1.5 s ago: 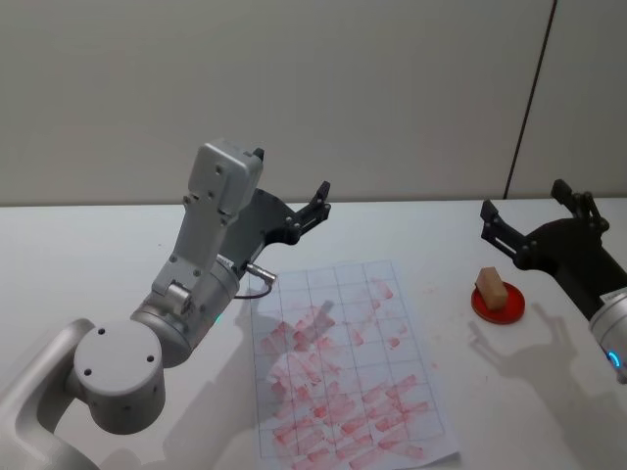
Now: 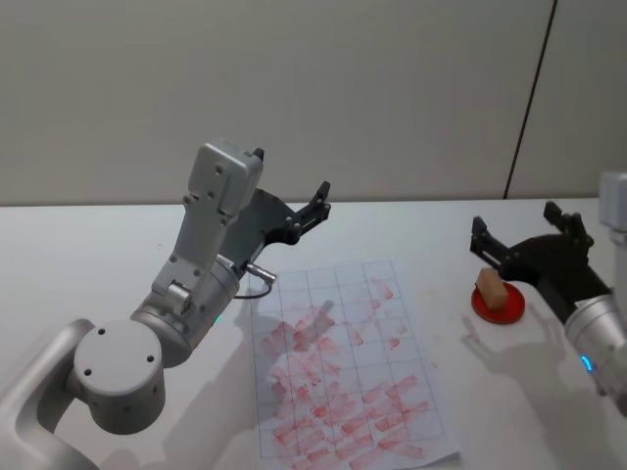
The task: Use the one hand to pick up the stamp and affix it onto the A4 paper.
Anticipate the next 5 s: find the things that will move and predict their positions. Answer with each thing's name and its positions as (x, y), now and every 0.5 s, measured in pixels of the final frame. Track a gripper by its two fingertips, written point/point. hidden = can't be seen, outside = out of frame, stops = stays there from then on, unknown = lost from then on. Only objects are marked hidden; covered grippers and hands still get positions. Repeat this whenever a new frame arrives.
wooden stamp: (492, 289) (492, 289) (492, 289) (493, 288) (495, 287) (490, 280) (460, 258) (407, 252) (400, 266) (393, 279) (386, 291)
robot's right gripper: (476, 227)/(543, 212) (473, 254)/(538, 243) (472, 270)/(534, 259) (472, 280)/(525, 271) (484, 286)/(511, 281) (489, 281)/(503, 278) (456, 256)/(470, 252) (390, 254)/(403, 249) (376, 269)/(389, 264) (384, 283)/(397, 277) (380, 294)/(392, 288)

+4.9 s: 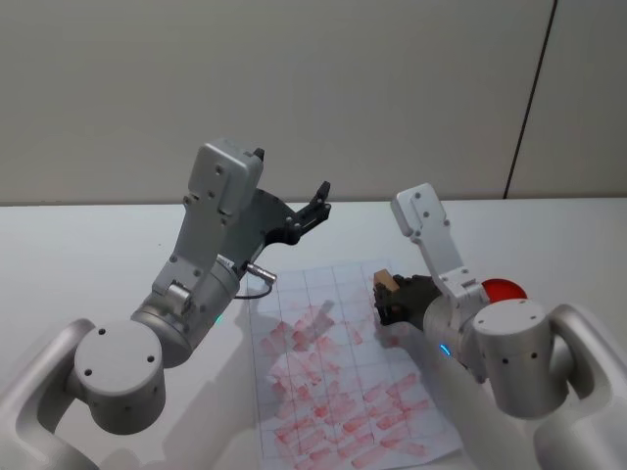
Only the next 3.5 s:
wooden stamp: (387, 290) (385, 293) (389, 283) (406, 238) (434, 215) (477, 236) (500, 264) (499, 284)
robot's right gripper: (381, 291)/(394, 285) (378, 305)/(390, 299) (381, 299)/(393, 293) (389, 246)/(402, 242) (425, 211)/(440, 209) (473, 238)/(487, 236) (492, 274)/(507, 272) (488, 288)/(517, 284)

